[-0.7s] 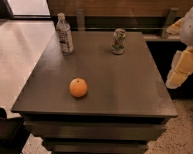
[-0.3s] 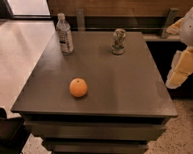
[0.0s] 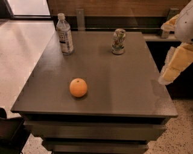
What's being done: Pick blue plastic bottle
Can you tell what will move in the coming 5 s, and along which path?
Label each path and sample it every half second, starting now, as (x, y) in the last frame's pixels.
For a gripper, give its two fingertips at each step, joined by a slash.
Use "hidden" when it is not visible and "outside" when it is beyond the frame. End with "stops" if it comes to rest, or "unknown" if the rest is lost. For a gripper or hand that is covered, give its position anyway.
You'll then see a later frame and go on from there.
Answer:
robot gripper: (162, 82)/(162, 28) (142, 76)/(149, 25) (119, 66)/(134, 22) (99, 55)/(119, 19) (79, 44)/(102, 14) (75, 44)/(98, 16) (70, 45)/(94, 17) (67, 44)/(89, 18) (64, 44)/(86, 20) (60, 44)/(82, 23) (55, 44)/(77, 26)

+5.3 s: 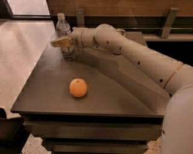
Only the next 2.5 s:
clear plastic bottle with white cap: (65, 36) (62, 38) (61, 38) (60, 38) (60, 33) (59, 27)
robot gripper: (51, 44)/(73, 28) (52, 41)/(63, 32) (52, 39)/(58, 34) (51, 39)/(57, 34) (51, 35)/(57, 30) (50, 30)/(56, 25)

